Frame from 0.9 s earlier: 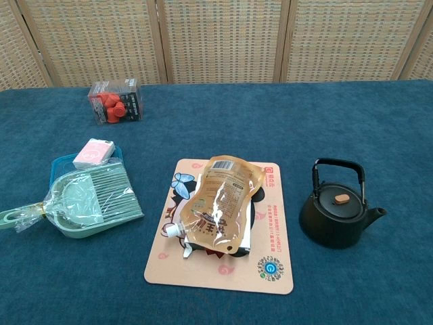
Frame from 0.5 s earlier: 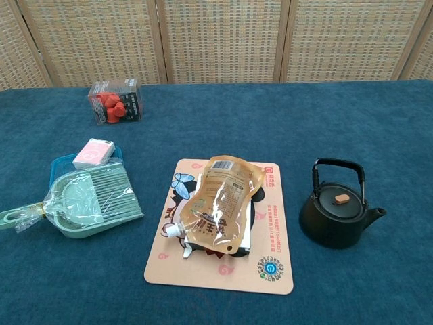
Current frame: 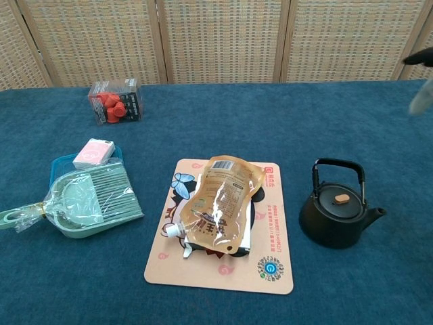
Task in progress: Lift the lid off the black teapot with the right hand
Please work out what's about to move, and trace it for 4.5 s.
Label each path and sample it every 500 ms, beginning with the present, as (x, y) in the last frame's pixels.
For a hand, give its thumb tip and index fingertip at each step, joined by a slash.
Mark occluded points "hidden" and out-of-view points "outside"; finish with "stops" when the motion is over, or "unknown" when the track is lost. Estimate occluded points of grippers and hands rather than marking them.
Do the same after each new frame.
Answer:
black teapot lid with wooden knob: (340, 202) (340, 202) (340, 202) (340, 202) (340, 202) (341, 202) (336, 178) (306, 135) (291, 145) (301, 163)
right robot hand: (432, 129)/(414, 111) (360, 155)/(341, 140) (354, 185)/(337, 171) (353, 200)/(337, 187) (350, 204)/(336, 191) (349, 205)/(339, 194) (345, 177)/(335, 168) (313, 133)/(306, 126) (298, 137)/(287, 123) (314, 133)/(282, 85)

